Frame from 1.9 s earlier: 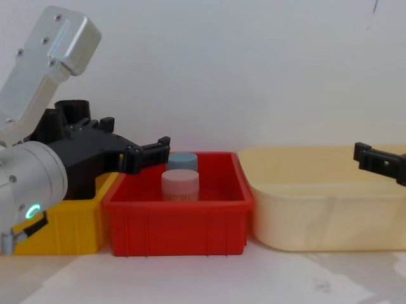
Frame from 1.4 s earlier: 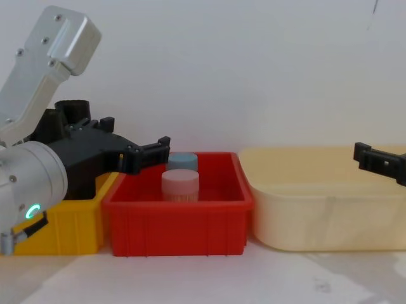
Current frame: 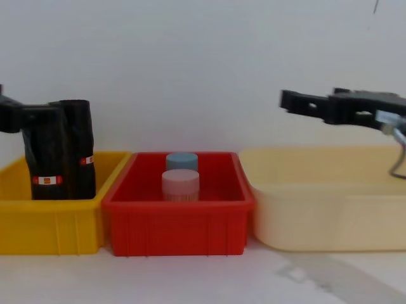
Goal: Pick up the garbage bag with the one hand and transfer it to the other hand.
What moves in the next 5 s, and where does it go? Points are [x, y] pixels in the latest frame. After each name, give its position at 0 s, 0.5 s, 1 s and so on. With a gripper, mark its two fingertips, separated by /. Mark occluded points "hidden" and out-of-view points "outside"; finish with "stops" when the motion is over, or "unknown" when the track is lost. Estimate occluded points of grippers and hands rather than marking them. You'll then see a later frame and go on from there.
robot's left gripper: [3, 89]/[62, 109] outside/[31, 111] [3, 110]/[52, 123] [22, 123]/[69, 133] [39, 126]/[81, 134] [53, 128]/[78, 132] stops
robot's right gripper: [282, 97]/[332, 92] [227, 92]/[275, 86] [212, 100]/[259, 93] [207, 106]/[253, 97] [199, 108]/[245, 99] [188, 117]/[233, 109] [177, 150]/[220, 140] [164, 163]/[205, 153] [156, 172]/[198, 160] [156, 184]/[197, 169] [157, 187]/[195, 172]

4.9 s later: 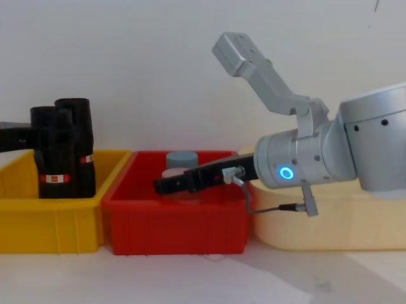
black garbage bag roll: [55, 167] [55, 167] [55, 167] [60, 122] [98, 58] [186, 51] [247, 39] [267, 35] [273, 34] stops
toothpick jar with pink lid: [181, 202] [180, 202] [180, 202] [177, 163] [216, 95] [294, 80] [372, 98] [372, 184] stops
robot's left gripper: [56, 128]/[78, 132] [56, 128]/[78, 132] [56, 128]/[78, 131] [59, 82]/[82, 86] [94, 16]/[117, 16] [181, 11]/[203, 8] outside outside outside stops
robot's right gripper: [157, 187]/[196, 172] [163, 186]/[189, 175] [163, 185]/[189, 175] [160, 143]/[187, 134] [200, 76]/[228, 68] [279, 61]/[308, 51] [357, 78]/[388, 68] [371, 87]/outside [338, 83]/[382, 67] [305, 77]/[347, 63] [292, 71]/[333, 60]

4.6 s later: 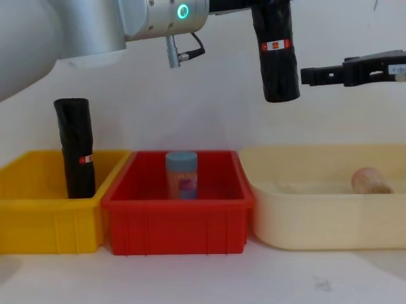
black garbage bag roll: [275, 33] [276, 33] [276, 33] [276, 33] [276, 33] [276, 33] [277, 33] [277, 33] [310, 29] [346, 63] [372, 153]
toothpick jar with pink lid: [372, 184] [372, 184] [372, 184] [372, 184] [372, 184] [372, 184] [372, 184] [372, 184] [372, 184] [375, 184] [383, 186]
robot's right gripper: [303, 75]/[344, 63] [289, 71]/[329, 60] [272, 76]/[311, 64] [262, 76]/[300, 63] [254, 73]/[292, 60] [257, 70]/[282, 61] [260, 68]/[278, 61] [261, 68]/[278, 61] [298, 63]/[316, 57] [327, 59]/[353, 50] [331, 59]/[371, 46]

